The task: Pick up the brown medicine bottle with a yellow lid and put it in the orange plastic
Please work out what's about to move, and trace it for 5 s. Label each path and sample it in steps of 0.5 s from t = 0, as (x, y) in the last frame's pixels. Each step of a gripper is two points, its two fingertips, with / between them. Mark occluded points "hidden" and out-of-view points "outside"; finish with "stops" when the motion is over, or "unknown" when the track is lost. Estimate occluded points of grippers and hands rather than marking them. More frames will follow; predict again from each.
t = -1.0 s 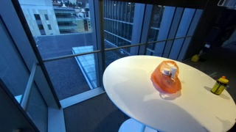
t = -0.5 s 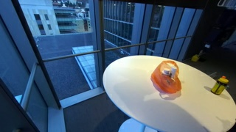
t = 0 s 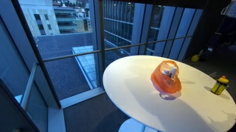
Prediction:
brown medicine bottle with yellow lid: (219, 87) (219, 87) (219, 87) (219, 87) (219, 87) (219, 87) (219, 87) (218, 87) (215, 86) (205, 80) (193, 72)
gripper: (221, 54)/(209, 56) (226, 61)/(213, 62) (226, 68)/(212, 68) (226, 68)/(212, 68) (233, 72)/(218, 72) (231, 78)/(216, 78) (227, 82)/(214, 81) (225, 82)/(215, 82) (220, 81)/(213, 81) (210, 77)/(204, 77) (197, 67)/(192, 67)

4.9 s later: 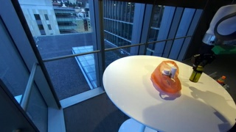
brown medicine bottle with yellow lid: (197, 73) (184, 67) (175, 66) (173, 70) (170, 72) (167, 73) (166, 72) (166, 73) (162, 74) (157, 74) (153, 75)
gripper: (200, 69)/(195, 70) (188, 62)/(183, 62) (180, 62)/(174, 61) (178, 66)/(173, 66) (173, 68)/(168, 68) (169, 69)/(165, 69) (169, 68)/(164, 69) (173, 68)/(164, 68) (176, 69)/(166, 69) (176, 66)/(166, 66) (174, 58)/(165, 58)

